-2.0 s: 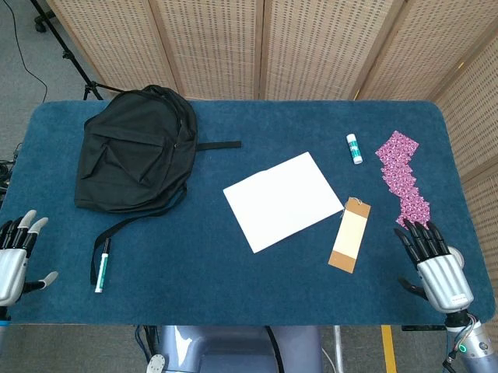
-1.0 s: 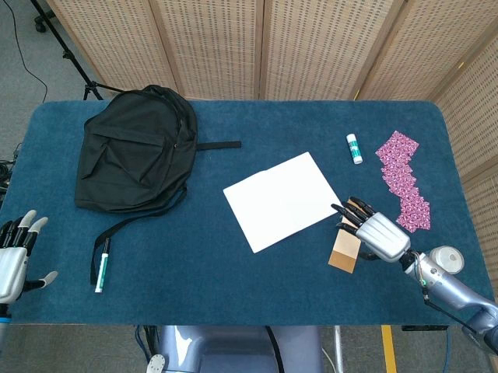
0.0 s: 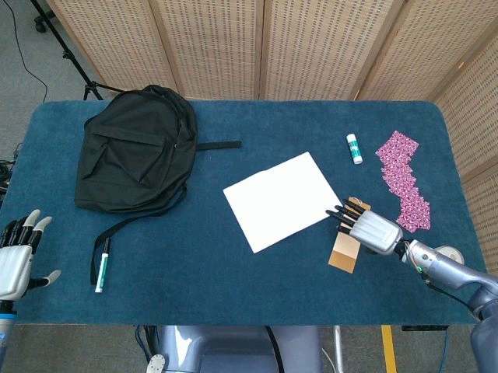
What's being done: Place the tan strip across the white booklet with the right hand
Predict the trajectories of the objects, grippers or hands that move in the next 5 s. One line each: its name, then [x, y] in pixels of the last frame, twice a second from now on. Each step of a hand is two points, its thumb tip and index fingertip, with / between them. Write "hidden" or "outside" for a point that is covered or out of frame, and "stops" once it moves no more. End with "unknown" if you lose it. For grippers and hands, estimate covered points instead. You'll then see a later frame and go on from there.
tan paper bookmark strip: [349, 235] [349, 235] [351, 235] [350, 235] [352, 236] [350, 231] [338, 201] [305, 192] [296, 196] stops
right robot hand: [358, 245]/[337, 228] [357, 244]/[338, 229] [352, 241]/[338, 234] [350, 240]/[336, 235] [349, 240]/[335, 237] [347, 236]/[331, 231] [335, 210]/[317, 205] [303, 205]/[284, 204] [293, 209]/[275, 210] [296, 203]/[277, 198] [305, 192]/[283, 175]

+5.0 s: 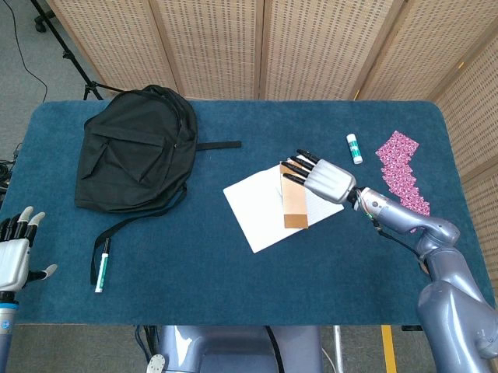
tan paper bookmark strip: [293, 194] [293, 194] [293, 194] [293, 194] [301, 191] [303, 190] [297, 194] stops
right robot hand: [305, 192]/[283, 175] [314, 214]/[288, 190] [313, 241]/[289, 218] [307, 248]/[285, 227] [321, 250]/[298, 227] [325, 248]/[302, 225] [317, 248]/[295, 228] [312, 235]/[288, 214] [301, 215]/[282, 191] [294, 203]/[280, 178] [290, 203]/[278, 179]

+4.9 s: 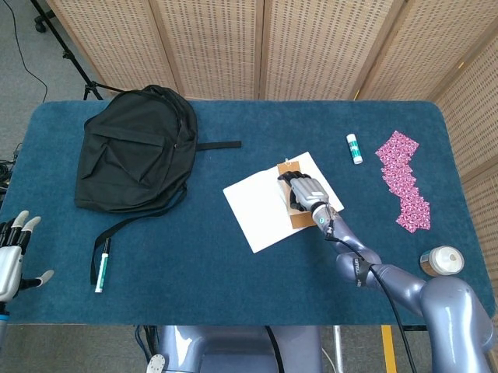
right robot hand: [291, 202]/[279, 179] [287, 206]/[273, 184] [284, 208]/[269, 188] [289, 207]/[274, 190] [298, 207]/[283, 192] [298, 206]/[284, 192] [293, 202]/[283, 193] [291, 203]/[281, 194] [289, 204]/[278, 194] [283, 197]/[270, 184] [293, 196]/[281, 174]

